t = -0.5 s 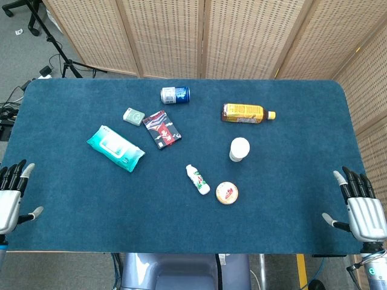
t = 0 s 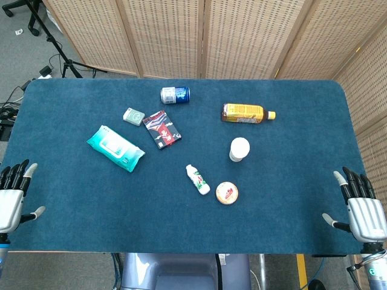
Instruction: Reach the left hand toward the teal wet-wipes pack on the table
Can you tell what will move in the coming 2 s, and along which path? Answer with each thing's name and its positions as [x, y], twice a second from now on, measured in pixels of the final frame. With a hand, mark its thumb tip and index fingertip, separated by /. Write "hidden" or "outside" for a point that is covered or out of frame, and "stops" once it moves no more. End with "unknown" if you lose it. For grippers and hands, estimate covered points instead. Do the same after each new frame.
left hand: [44, 207]/[36, 164] [65, 181]/[56, 135] [96, 147]/[96, 110] [117, 122]/[120, 102] [124, 124]/[128, 108]
right hand: [323, 214]/[334, 172] [323, 213]/[334, 170] [330, 206]/[344, 165] [335, 201]/[352, 161] [337, 199]/[355, 160]

